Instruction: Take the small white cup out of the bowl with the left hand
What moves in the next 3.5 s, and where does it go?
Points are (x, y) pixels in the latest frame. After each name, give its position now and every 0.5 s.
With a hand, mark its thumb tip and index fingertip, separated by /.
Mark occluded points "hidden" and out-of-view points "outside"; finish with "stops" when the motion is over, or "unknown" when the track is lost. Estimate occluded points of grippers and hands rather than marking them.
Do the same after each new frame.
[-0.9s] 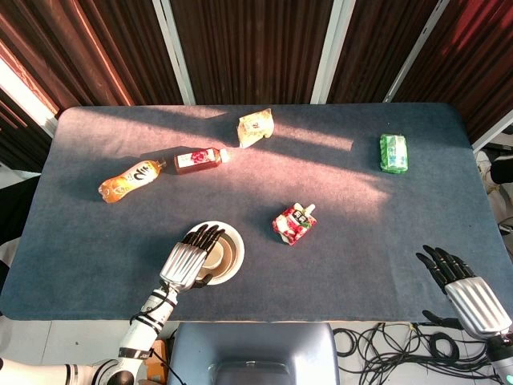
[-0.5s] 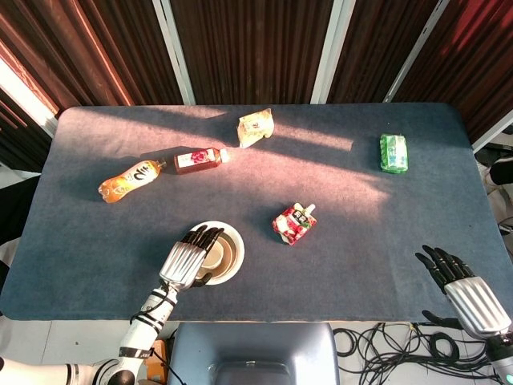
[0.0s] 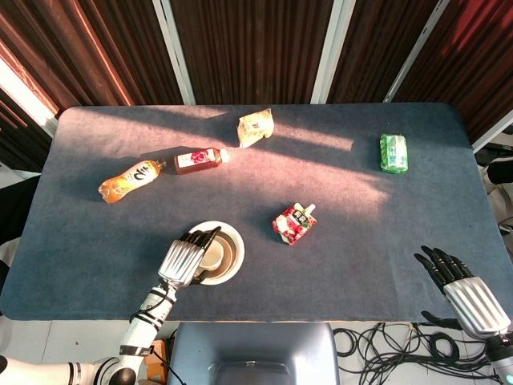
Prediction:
small white cup: (210, 255) (209, 257) (208, 253) (174, 240) (159, 241) stops
left robot hand: (207, 271)/(220, 228) (206, 270)/(218, 228) (205, 264)/(216, 221) (173, 251)/(178, 206) (159, 251)/(163, 210) (161, 254)/(165, 212) (137, 263)/(143, 219) (76, 308)/(73, 258)

